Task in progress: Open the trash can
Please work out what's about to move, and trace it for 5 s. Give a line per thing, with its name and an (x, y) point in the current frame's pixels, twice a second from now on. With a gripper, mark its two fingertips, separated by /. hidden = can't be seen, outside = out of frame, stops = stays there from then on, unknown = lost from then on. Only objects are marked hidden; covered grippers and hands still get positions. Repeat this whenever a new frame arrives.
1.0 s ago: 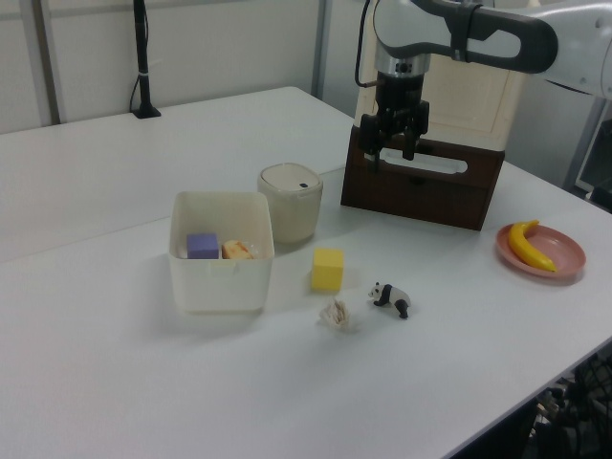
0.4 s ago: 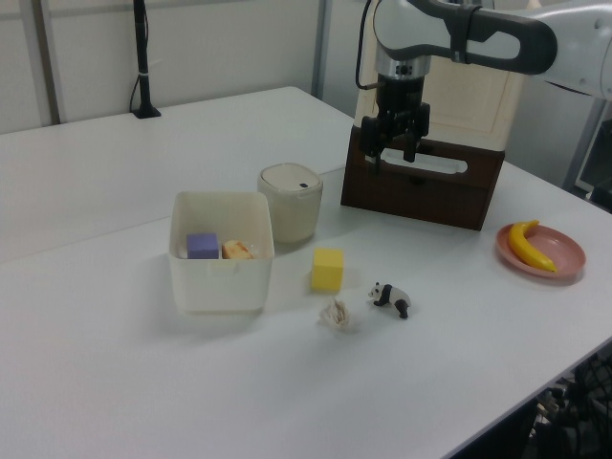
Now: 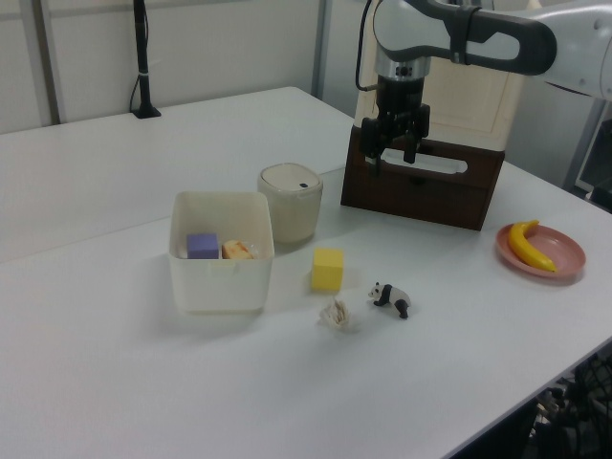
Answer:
small cream trash can with lid: (291, 203) (291, 203) (291, 203) (291, 203) (291, 203) (291, 203) (291, 203) (291, 203) (289, 190) stops
gripper: (407, 163)/(374, 175) (401, 169)/(368, 182) (386, 173)/(355, 187) (386, 173)/(354, 187) (362, 170)/(348, 176) (326, 156)/(324, 157) (303, 175)/(300, 176) (303, 177)/(298, 179) (331, 155)/(321, 157) (383, 166)/(353, 176) (398, 165)/(364, 176)

